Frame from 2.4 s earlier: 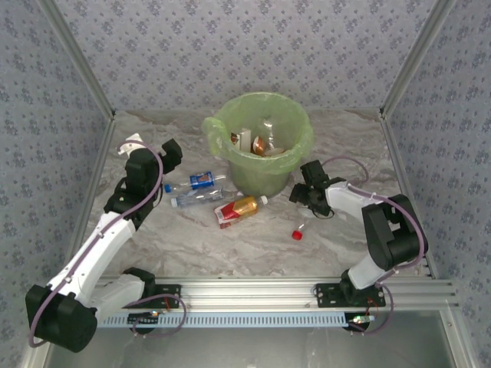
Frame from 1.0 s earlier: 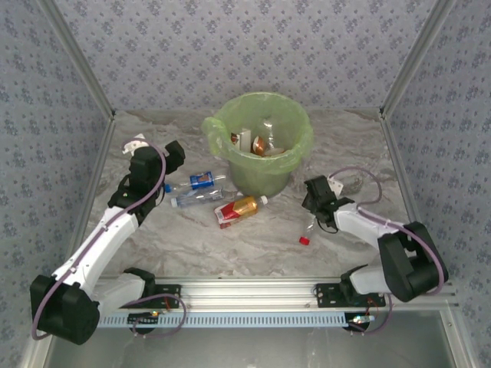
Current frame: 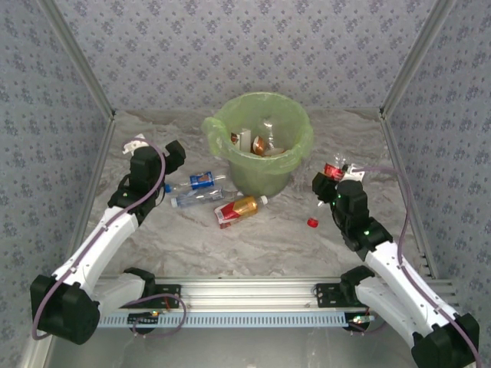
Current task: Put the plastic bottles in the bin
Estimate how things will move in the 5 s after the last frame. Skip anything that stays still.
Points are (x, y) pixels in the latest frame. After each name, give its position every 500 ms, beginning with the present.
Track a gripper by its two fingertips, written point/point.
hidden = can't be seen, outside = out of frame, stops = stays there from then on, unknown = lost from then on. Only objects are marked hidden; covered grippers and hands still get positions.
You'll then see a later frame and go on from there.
clear cola bottle with red cap and label: (328, 184) (317, 146) (303, 107) (288, 88) (276, 86) (277, 112) (277, 139) (277, 150) stops
robot's left gripper: (150, 160)/(174, 145) (152, 160)/(175, 146) (150, 161)/(174, 146) (149, 162)/(172, 147) (148, 166)/(171, 152) (147, 167)/(170, 153) (148, 168)/(171, 153) (150, 170)/(173, 155) (151, 167)/(173, 154) (168, 169)/(189, 159) (180, 192)/(201, 183)
robot's right gripper: (320, 174)/(333, 179) (310, 140)/(323, 141) (291, 93)/(304, 94) (274, 73)/(287, 74) (263, 75)/(275, 76) (252, 93)/(268, 93) (254, 102)/(276, 100) (266, 107)/(292, 104) (280, 118)/(308, 116) (285, 126)/(313, 125) (289, 129)/(317, 129)

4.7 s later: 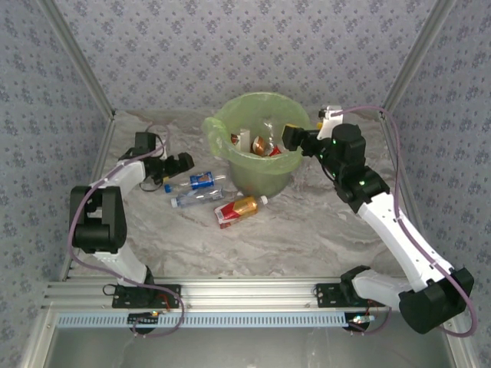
Pepsi bottle with blue cap and label: (197, 182) (199, 182) (202, 182) (202, 180) (204, 177) (202, 175) (199, 173) (193, 165) (185, 151) (192, 102) (242, 91)
clear water bottle with white cap: (199, 197) (201, 202) (204, 207) stops
robot's left gripper: (171, 175)/(191, 165) (183, 194)/(204, 186) (185, 199)/(208, 195) (185, 187)/(209, 183) (193, 179)/(212, 178) (193, 179)/(210, 179) (192, 178)/(206, 178) (188, 171)/(200, 169) (180, 153)/(193, 149) (189, 101)/(202, 100) (240, 88)/(254, 94)
robot's right gripper: (288, 126)/(317, 126) (288, 130)/(316, 130) (285, 132)/(313, 133) (285, 132)/(313, 133) (287, 133)/(315, 135) (287, 134)/(315, 136) (289, 134)/(317, 136) (290, 134)/(318, 136) (291, 136)/(319, 138) (294, 136)/(322, 138) (296, 135)/(324, 137)

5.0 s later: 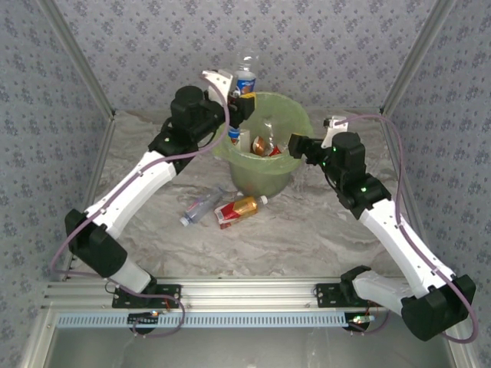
Pepsi bottle with blue cap and label: (242, 91) (252, 97) (257, 143) stops
robot's left gripper: (239, 87)/(252, 94) (250, 93)/(263, 100) (249, 98)/(267, 106) (242, 98)/(268, 107) (222, 107)/(248, 115) (161, 140)/(187, 131) (145, 164)/(168, 148) (140, 168)/(162, 151) (141, 170)/(162, 152) (143, 171)/(164, 154) (144, 171)/(166, 155)
robot's right gripper: (295, 135)/(324, 137) (300, 135)/(328, 137) (301, 137)/(329, 140) (301, 137)/(330, 140) (298, 139)/(326, 140) (253, 171)/(274, 150) (225, 214)/(226, 183) (231, 229)/(225, 204) (235, 225)/(229, 203) (236, 226)/(230, 205) (236, 225)/(232, 210)

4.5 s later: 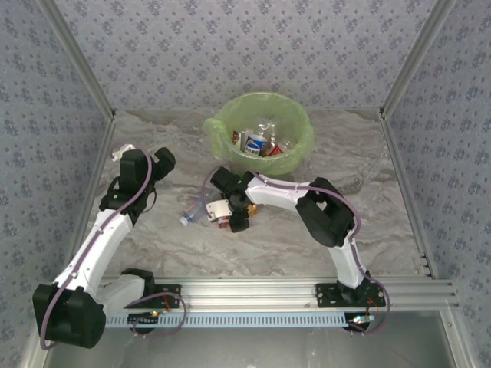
red and gold bottle with white cap: (240, 212) (241, 215) (242, 219) (252, 196) (262, 171) (272, 146) (271, 136) (270, 126) (270, 117) (271, 117) (269, 122)
robot's left gripper: (143, 171)/(165, 154) (144, 171)/(166, 155) (145, 172)/(167, 155) (148, 173)/(169, 156) (151, 173)/(172, 157) (152, 171)/(173, 155) (152, 171)/(173, 156) (152, 172)/(174, 157) (153, 173)/(175, 158) (156, 180)/(178, 165) (169, 188)/(190, 174)
robot's right gripper: (236, 226)/(230, 205) (235, 224)/(232, 210) (238, 226)/(234, 212) (232, 217)/(231, 201) (239, 184)/(244, 168) (259, 149)/(268, 135) (268, 104)/(281, 94) (268, 93)/(281, 85) (254, 111)/(272, 91) (264, 111)/(290, 94) (300, 119)/(333, 115)

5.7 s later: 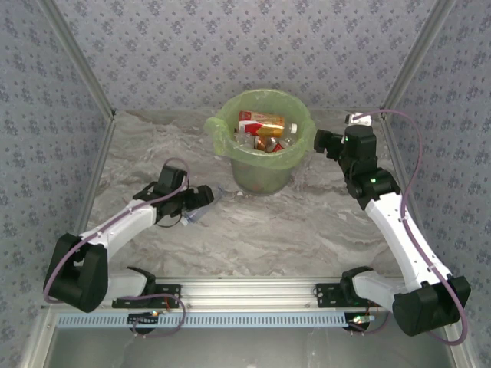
clear water bottle with white cap: (204, 205) (212, 205) (213, 206) (212, 207) (204, 209) (195, 192) (195, 158) (214, 116) (241, 105) (247, 129) (247, 135)
robot's left gripper: (186, 206)/(209, 197) (194, 214)/(218, 210) (203, 207)/(225, 211) (209, 206)/(221, 208) (202, 209)/(213, 211) (193, 189)/(205, 190) (189, 153)/(201, 154) (215, 107)/(227, 111) (253, 95)/(263, 100) (268, 107)/(285, 117) (253, 103)/(277, 116)
robot's right gripper: (324, 132)/(355, 139) (323, 136)/(353, 142) (323, 137)/(354, 143) (324, 138)/(354, 144) (321, 138)/(351, 144) (319, 137)/(348, 142) (319, 137)/(349, 142) (319, 138)/(349, 142) (320, 141)/(350, 145) stops

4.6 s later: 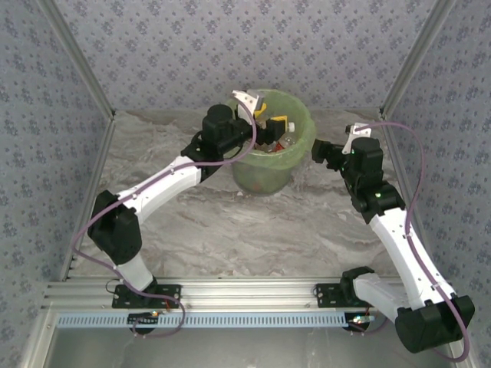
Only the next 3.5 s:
robot's left gripper: (266, 107)/(285, 118) (247, 102)/(272, 115) (159, 113)/(189, 107) (107, 170)/(134, 154) (116, 191)/(142, 179) (137, 183)/(162, 178) (131, 183)/(157, 176) (131, 183)/(157, 176)
robot's right gripper: (320, 141)/(350, 146) (321, 142)/(350, 148) (329, 145)/(359, 153) (348, 157)/(375, 169) (351, 170)/(377, 182) (345, 175)/(372, 183) (334, 176)/(360, 180) (330, 173)/(356, 175)

